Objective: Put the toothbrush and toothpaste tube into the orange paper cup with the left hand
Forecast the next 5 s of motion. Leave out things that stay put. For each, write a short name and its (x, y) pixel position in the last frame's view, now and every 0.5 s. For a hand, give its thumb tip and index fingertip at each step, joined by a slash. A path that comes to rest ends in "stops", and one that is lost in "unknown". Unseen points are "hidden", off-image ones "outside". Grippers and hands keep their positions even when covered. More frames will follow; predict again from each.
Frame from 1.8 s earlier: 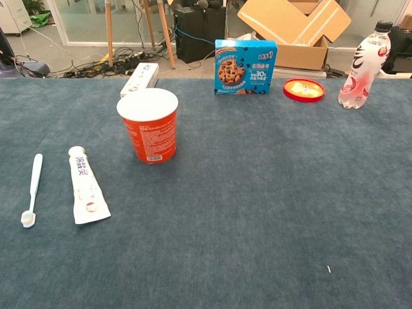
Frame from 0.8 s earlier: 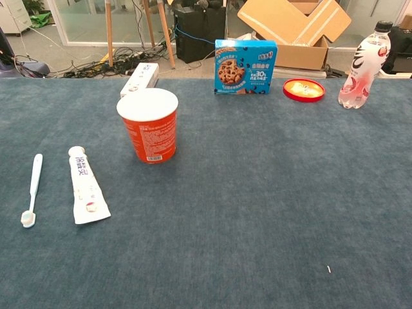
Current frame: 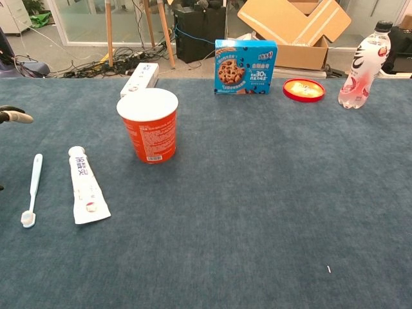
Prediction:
light blue toothbrush: (33, 190) (33, 190) (33, 190) (33, 190) (33, 190) (33, 190) (32, 190) (27, 189) (23, 186) stops
left robot hand: (3, 188)/(32, 120) (15, 188)/(42, 124) (31, 185)/(54, 123) (37, 189)/(60, 129) (42, 190)/(65, 132) (43, 194)/(65, 136) (40, 194)/(62, 137) (30, 193)/(54, 136) (21, 190)/(45, 133) stops

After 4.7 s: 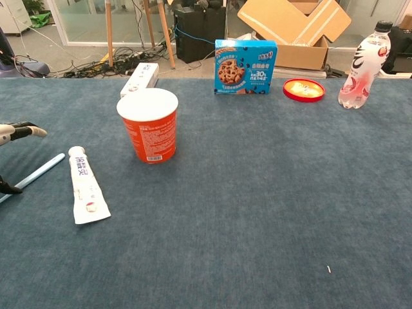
light blue toothbrush: (22, 185) (21, 183) (19, 179) (17, 176) stops
left robot hand: (21, 191)/(46, 135) (16, 190)/(40, 134) (14, 183)/(35, 128) (10, 178)/(32, 123) (19, 169)/(43, 113) (18, 169)/(25, 142) (25, 174)/(24, 154) (34, 179)/(30, 161) (40, 174)/(34, 165) (39, 172)/(35, 171) (41, 173)/(57, 143)

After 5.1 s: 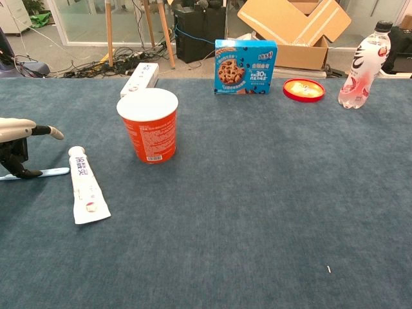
left robot hand: (41, 173)/(62, 138) (37, 173)/(51, 154) (32, 173)/(42, 159) (28, 177)/(37, 162) (26, 180)/(33, 165) (27, 181)/(32, 168) (25, 182)/(28, 170) (27, 182)/(27, 171) (26, 180)/(25, 172) (24, 178)/(23, 172) (21, 174)/(22, 168)

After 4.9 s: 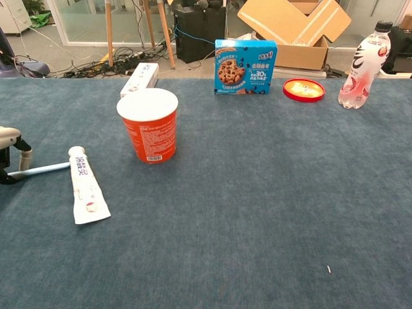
light blue toothbrush: (18, 174) (10, 157) (13, 130) (27, 104) (60, 81) (94, 62) (124, 48) (148, 47) (155, 59) (157, 68) (161, 90)
left robot hand: (23, 177)/(23, 171) (16, 160)/(15, 155) (19, 133)/(17, 127) (33, 105)/(30, 99) (67, 81)/(64, 76) (100, 62)/(97, 57) (128, 49)/(124, 44) (152, 47)/(148, 42) (159, 59)/(154, 54) (160, 68)/(155, 64) (158, 72)/(156, 68)

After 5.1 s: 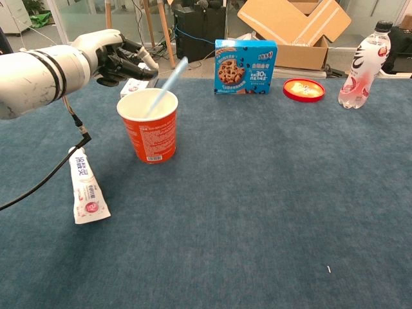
light blue toothbrush: (162, 95) (164, 113) stops
white toothpaste tube: (86, 187) (86, 187) (86, 187) (86, 187) (86, 187) (86, 187) (86, 187) (86, 187) (77, 187) (48, 187) (29, 176)
left robot hand: (157, 73)/(156, 68) (154, 71)/(153, 64) (81, 63)/(88, 47) (17, 90)/(35, 70) (0, 156)/(29, 136) (5, 175)/(67, 163) (30, 188)/(94, 169) (44, 193)/(102, 174) (35, 197)/(91, 181) (4, 199)/(62, 185) (0, 192)/(33, 180)

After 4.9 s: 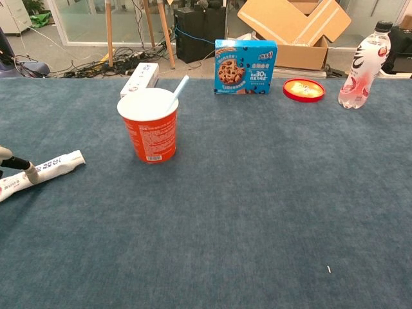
white toothpaste tube: (30, 177) (25, 174) (25, 174) (25, 174) (25, 174) (25, 174) (24, 175) (24, 177) (21, 180) (13, 167) (6, 143)
left robot hand: (0, 193)/(36, 182) (3, 184)/(24, 167) (21, 165)/(33, 143) (42, 171)/(50, 145) (46, 177)/(50, 155) (53, 177)/(53, 160) (53, 177)/(50, 162) (53, 178)/(48, 164) (51, 180)/(42, 167) (39, 163)/(24, 150) (24, 136)/(5, 124)

